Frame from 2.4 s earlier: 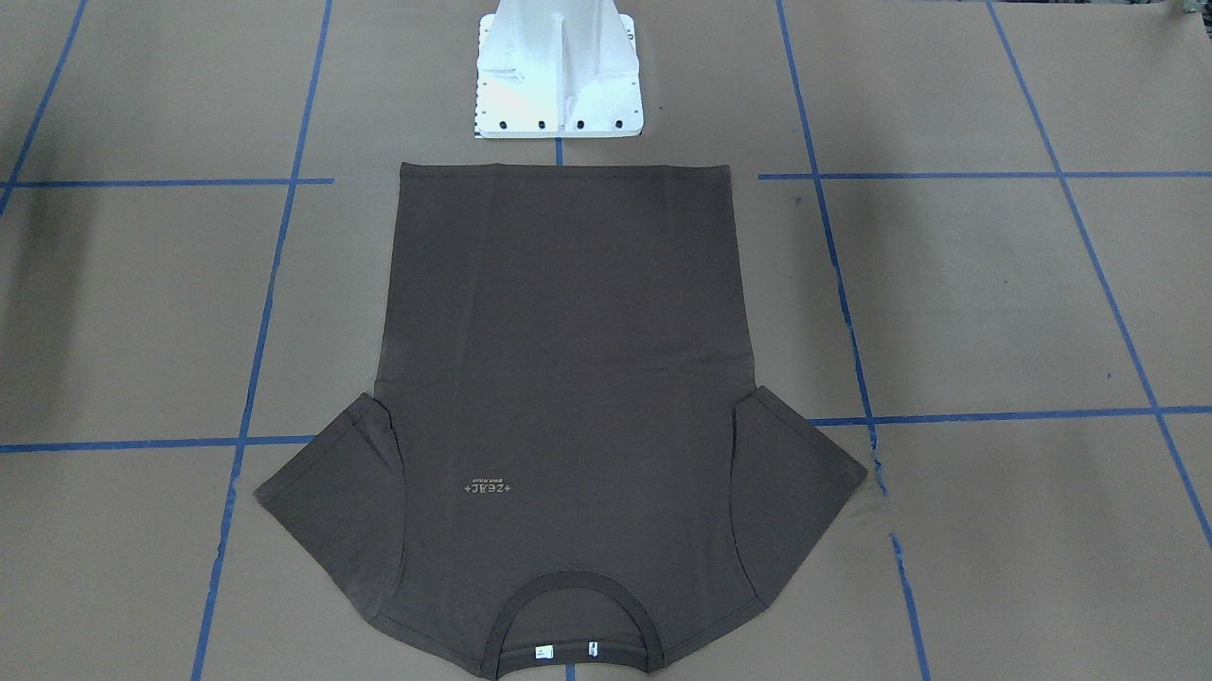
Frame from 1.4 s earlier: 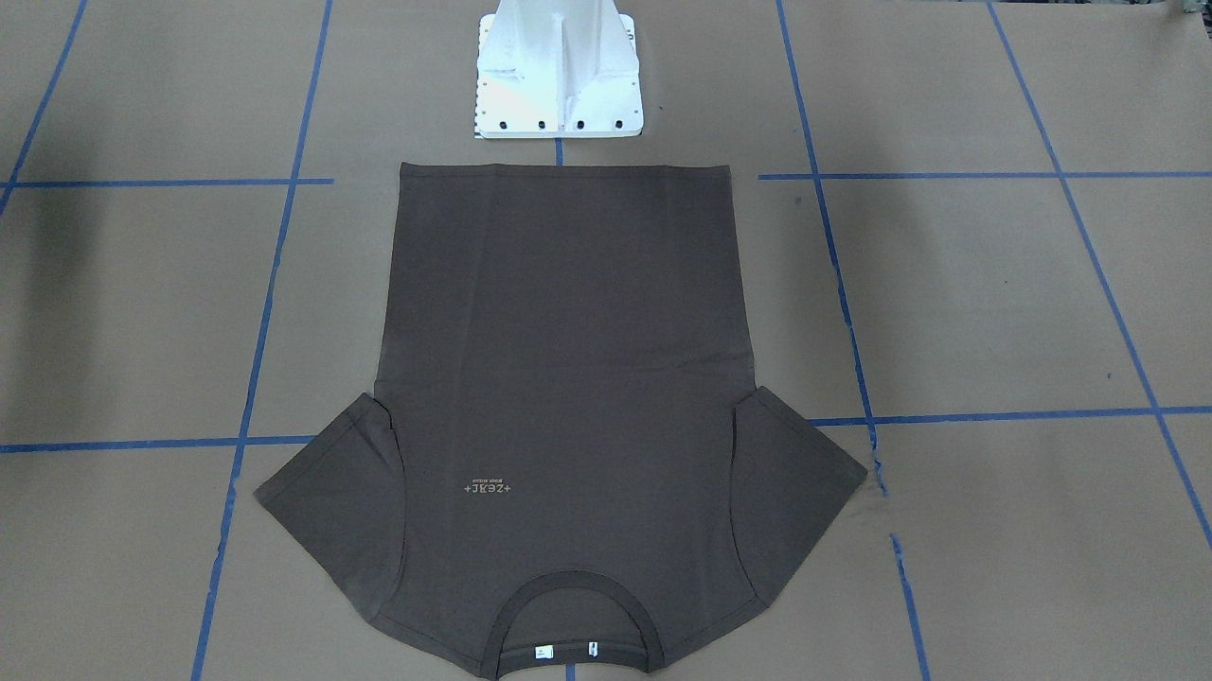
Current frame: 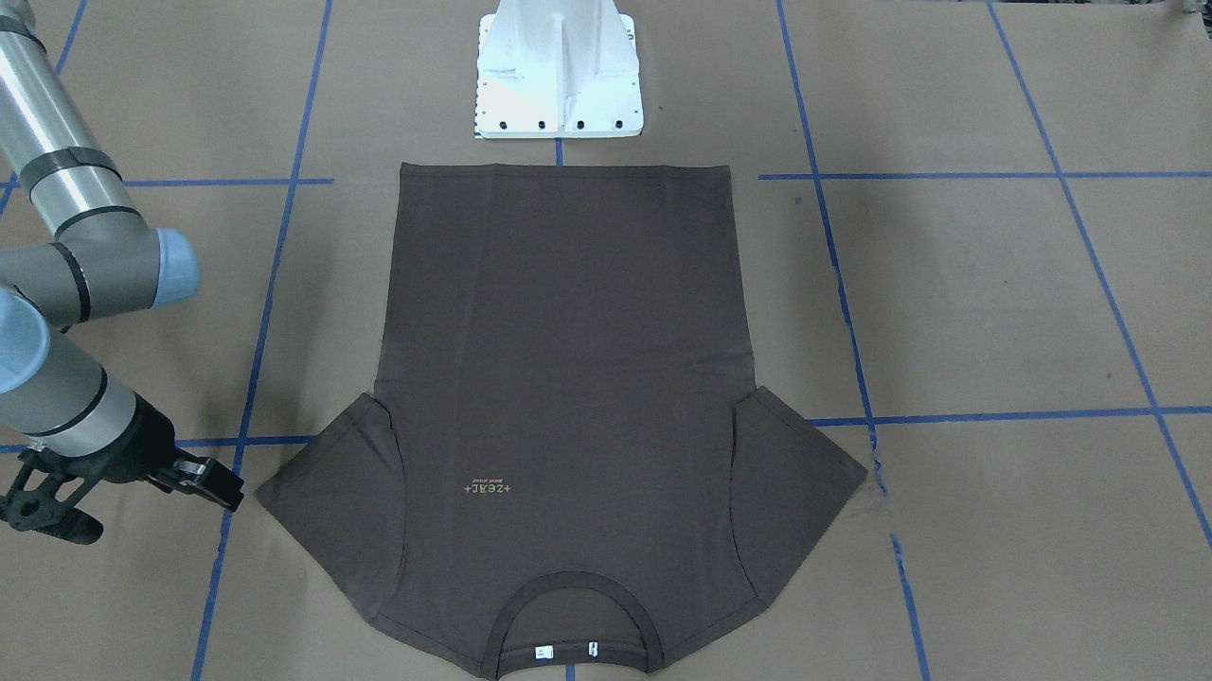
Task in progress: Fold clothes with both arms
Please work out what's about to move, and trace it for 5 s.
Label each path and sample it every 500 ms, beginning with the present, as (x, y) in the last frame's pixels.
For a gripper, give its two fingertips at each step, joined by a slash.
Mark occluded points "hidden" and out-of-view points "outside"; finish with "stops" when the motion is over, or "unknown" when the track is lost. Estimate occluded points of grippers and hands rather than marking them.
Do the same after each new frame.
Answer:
robot's left gripper: outside outside outside outside outside outside outside outside outside/(1177, 282) (1075, 406)/(1008, 388) (940, 439)/(877, 434)
robot's right gripper: (236, 502)/(177, 486) (281, 507)/(222, 492) (290, 505)/(236, 491) (278, 500)/(257, 494) (291, 500)/(290, 500) (385, 511)/(384, 511) (426, 526)/(423, 525) (447, 518)/(410, 504) (335, 468)/(277, 445) (171, 401)/(118, 382) (113, 377)/(59, 362)

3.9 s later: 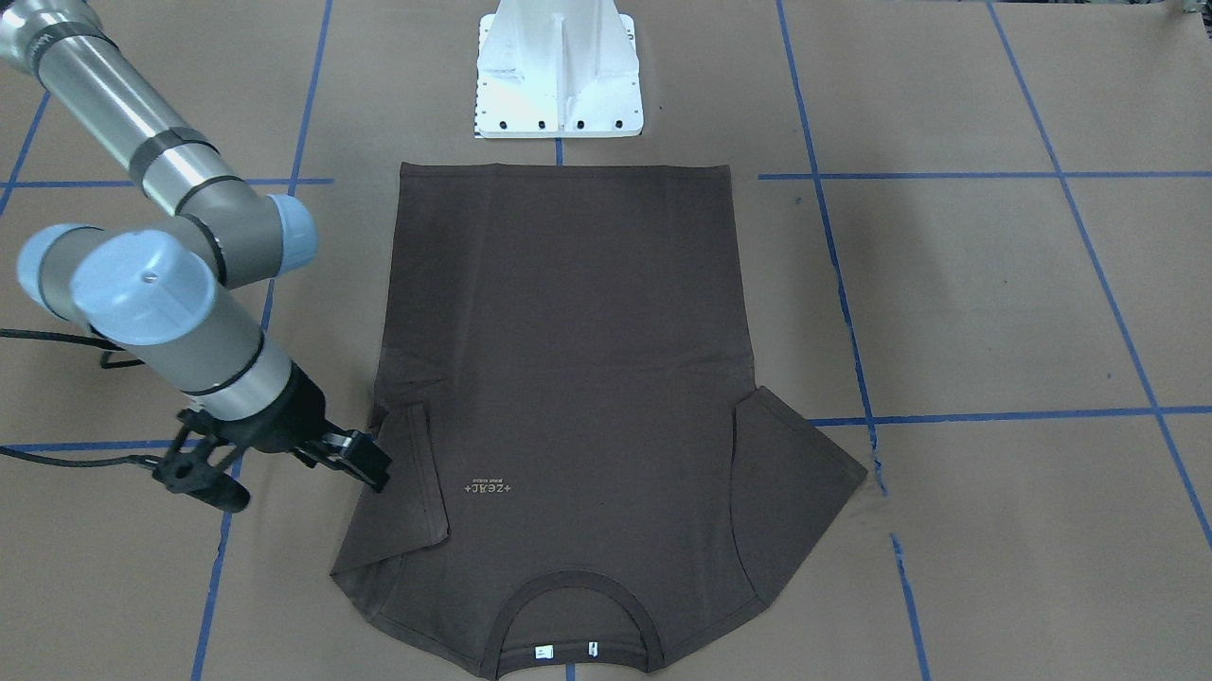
robot's left gripper: outside (1127, 381)/(1059, 357) (965, 431)/(901, 425) (910, 463)/(850, 460) (887, 472)/(840, 470) (873, 472)/(834, 471) (869, 476)/(836, 476) (851, 478)/(844, 478) (805, 474)/(803, 474) (732, 477)/(730, 477) (716, 494)/(714, 494)
robot's right gripper: (384, 486)/(323, 464) (211, 418)/(158, 397) (118, 379)/(64, 364) stops

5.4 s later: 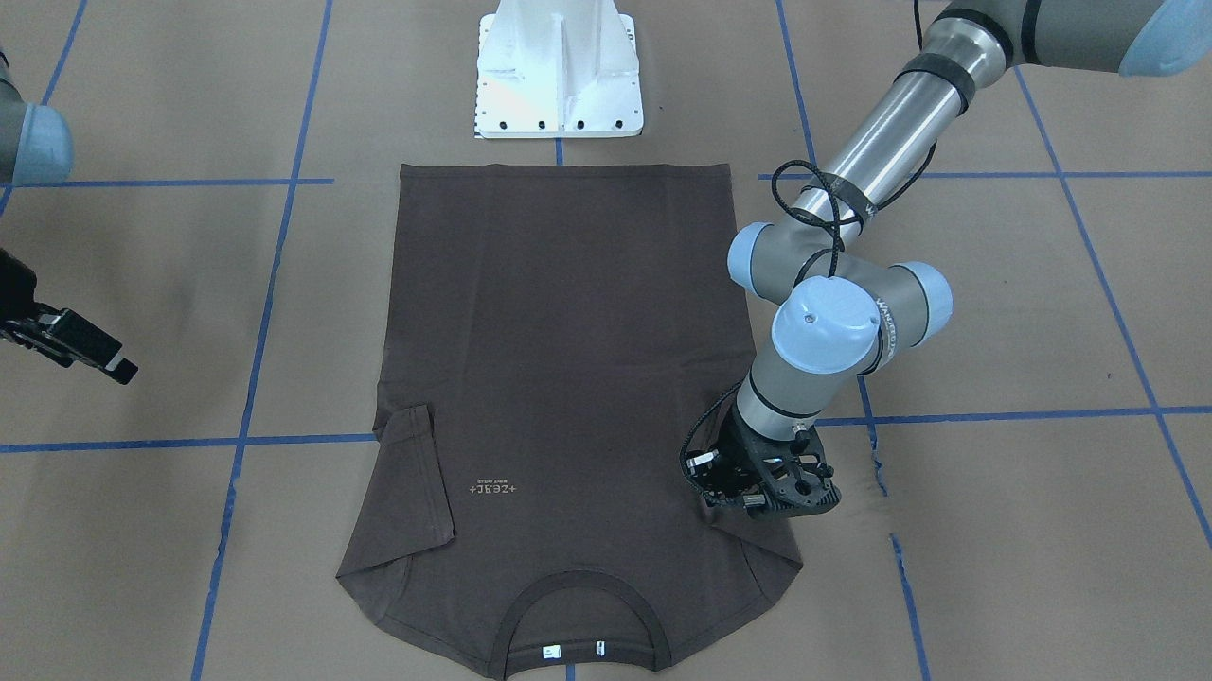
robot's left gripper: (722, 499)/(715, 500) (761, 446)/(720, 448) (773, 398)/(733, 397) (777, 392)/(737, 391) (782, 389)/(742, 388) (783, 386)/(742, 385) (783, 386)/(742, 384) (784, 377)/(743, 376) (761, 271)/(726, 271) (742, 203)/(710, 205) (733, 180)/(703, 185)
robot's right gripper: (131, 376)/(77, 361) (257, 315)/(207, 299) (372, 222)/(326, 205) (417, 178)/(378, 157) (436, 177)/(399, 154) (431, 186)/(395, 164) (423, 189)/(400, 174) (413, 181)/(411, 180) (417, 172)/(416, 171) stops

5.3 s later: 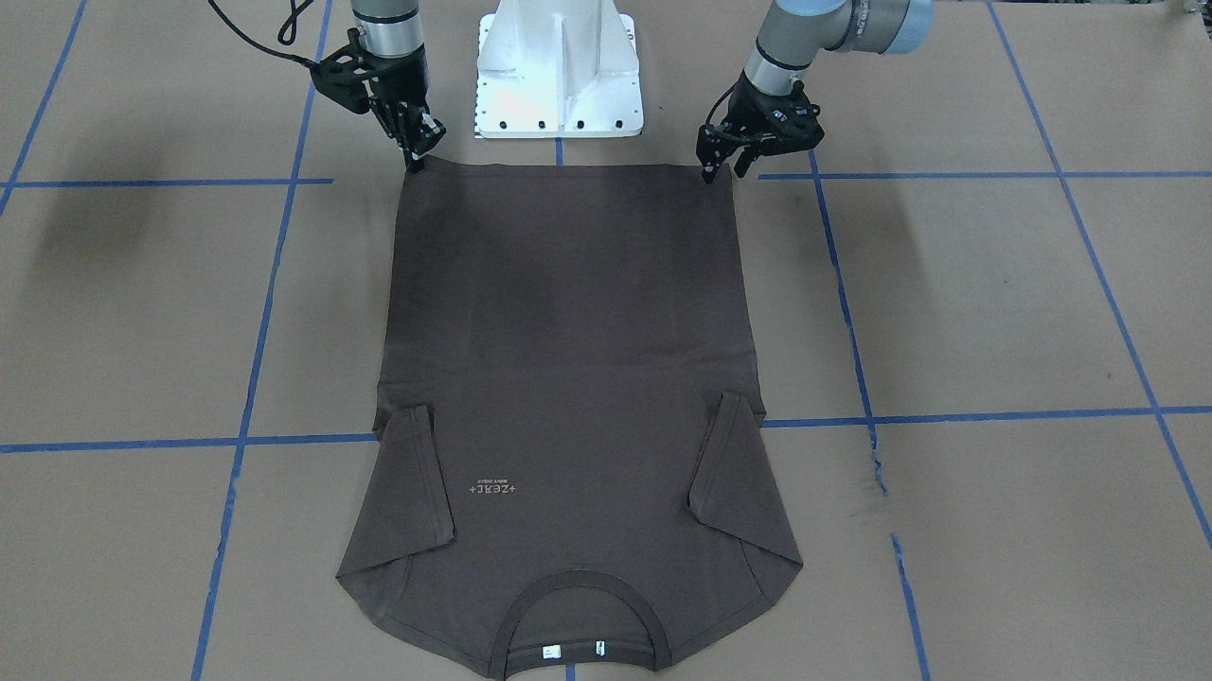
dark brown T-shirt: (568, 422) (569, 419) (570, 420) (570, 431) (570, 443) (570, 455) (570, 465) (570, 476) stops
robot's left gripper: (733, 179)/(704, 184) (714, 175)/(711, 175) (699, 149)/(698, 149) (673, 162)/(673, 162) (707, 310)/(706, 310) (757, 407)/(756, 407) (774, 465)/(773, 465) (783, 491)/(782, 491) (789, 499)/(789, 499) (790, 499)/(783, 501) (786, 498)/(774, 500)
robot's right gripper: (416, 172)/(415, 171) (416, 172)/(415, 171) (416, 150)/(415, 150) (404, 150)/(402, 149) (392, 265)/(391, 264) (361, 413)/(360, 411) (361, 515)/(360, 513) (359, 544)/(358, 542) (366, 551)/(361, 546) (393, 565)/(363, 532) (392, 496)/(362, 467)

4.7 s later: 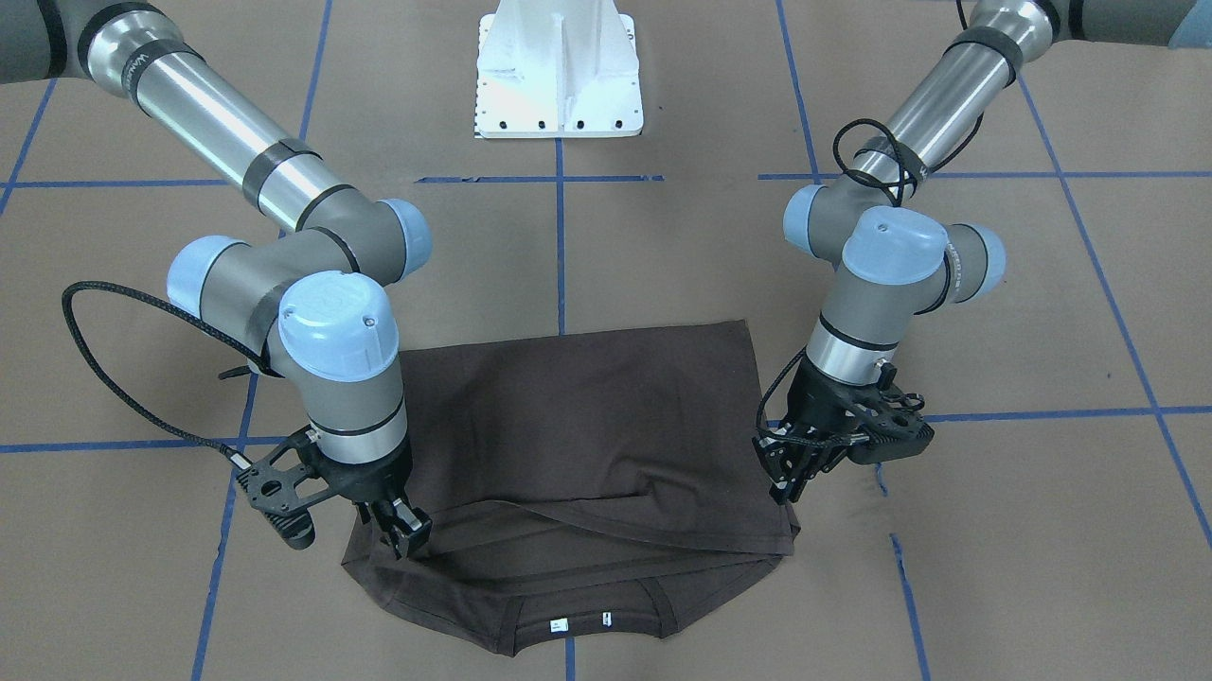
dark brown T-shirt: (570, 481) (570, 481) (570, 481) (570, 481) (570, 481) (554, 451) (504, 352) (458, 249) stops
robot's left gripper: (788, 499)/(778, 501) (785, 498)/(774, 500) (783, 495)/(772, 497) (788, 493)/(776, 495) (791, 493)/(780, 495) (789, 487)/(777, 489) (738, 424)/(721, 423) (703, 325)/(654, 313) (679, 295)/(634, 291) (667, 280)/(639, 281) (671, 259)/(643, 263)
robot's right gripper: (400, 549)/(370, 517) (382, 443)/(352, 417) (385, 388)/(351, 362) (395, 380)/(361, 355) (396, 375)/(370, 356) (388, 349)/(387, 348) (396, 167)/(395, 166) (406, 70)/(399, 66) (417, 109)/(379, 88) (417, 151)/(373, 124) (425, 162)/(381, 135)

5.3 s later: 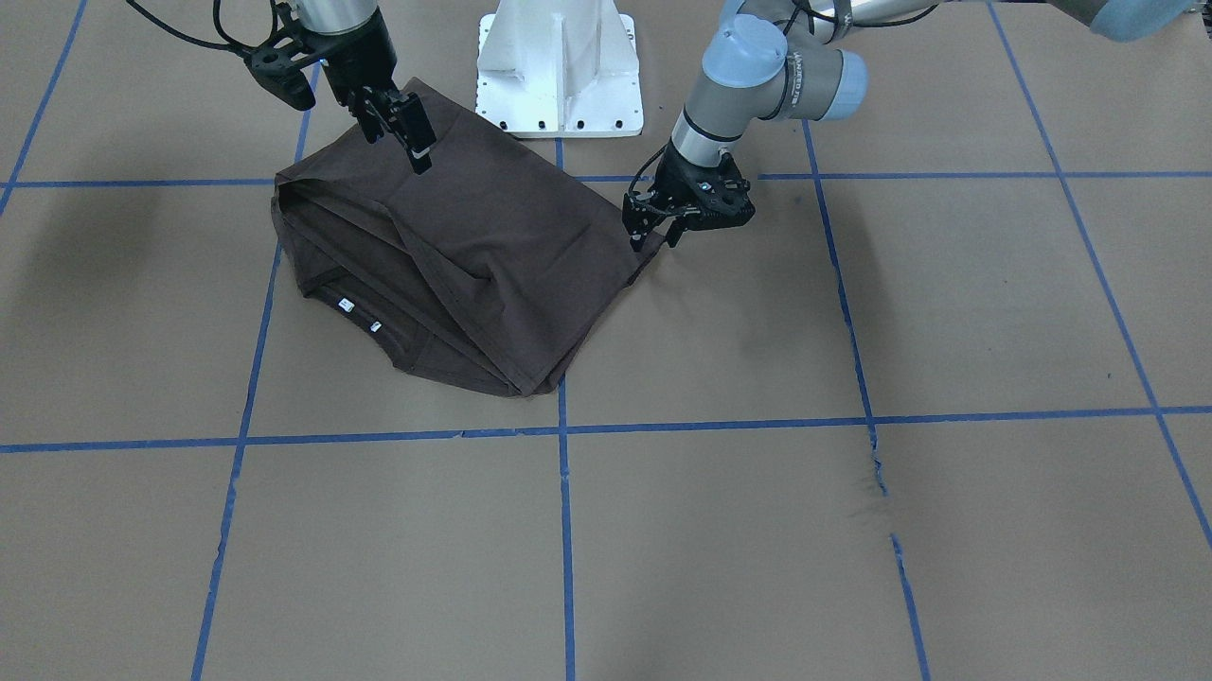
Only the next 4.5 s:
dark brown T-shirt: (454, 244) (454, 244) (454, 244) (454, 244) (454, 244) (478, 272) (511, 312) (530, 348) (548, 383) (553, 393)
robot's left gripper: (666, 248)/(634, 251) (675, 244)/(641, 248) (673, 242)/(642, 246) (666, 242)/(643, 245) (653, 240)/(652, 241) (679, 262)/(677, 263) (690, 396)/(688, 396) (686, 533)/(683, 533) (712, 520)/(671, 518) (737, 467)/(700, 462)
robot's right gripper: (423, 170)/(379, 142) (424, 175)/(380, 147) (423, 177)/(379, 148) (421, 178)/(377, 149) (419, 179)/(376, 150) (415, 182)/(372, 152) (414, 185)/(371, 155) (425, 184)/(382, 155) (464, 210)/(418, 181) (499, 244)/(461, 227)

